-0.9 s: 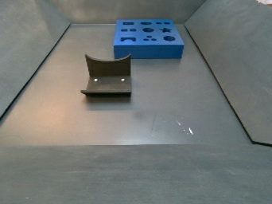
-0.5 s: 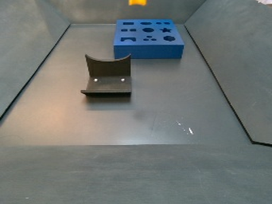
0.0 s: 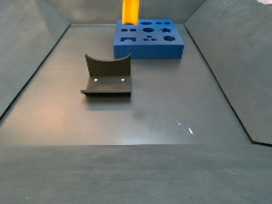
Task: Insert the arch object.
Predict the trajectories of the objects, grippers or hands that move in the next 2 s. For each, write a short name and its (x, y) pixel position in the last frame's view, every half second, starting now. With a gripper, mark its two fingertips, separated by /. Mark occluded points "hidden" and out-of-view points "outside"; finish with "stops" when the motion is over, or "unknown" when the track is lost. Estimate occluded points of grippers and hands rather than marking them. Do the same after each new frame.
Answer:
yellow arch peg: (130, 11) (133, 16) (131, 23) (129, 30) (128, 37)
robot gripper: (122, 1)/(140, 3) (123, 11)/(142, 12) (122, 19)/(140, 20) (120, 28)/(138, 28) (119, 36)/(136, 36)

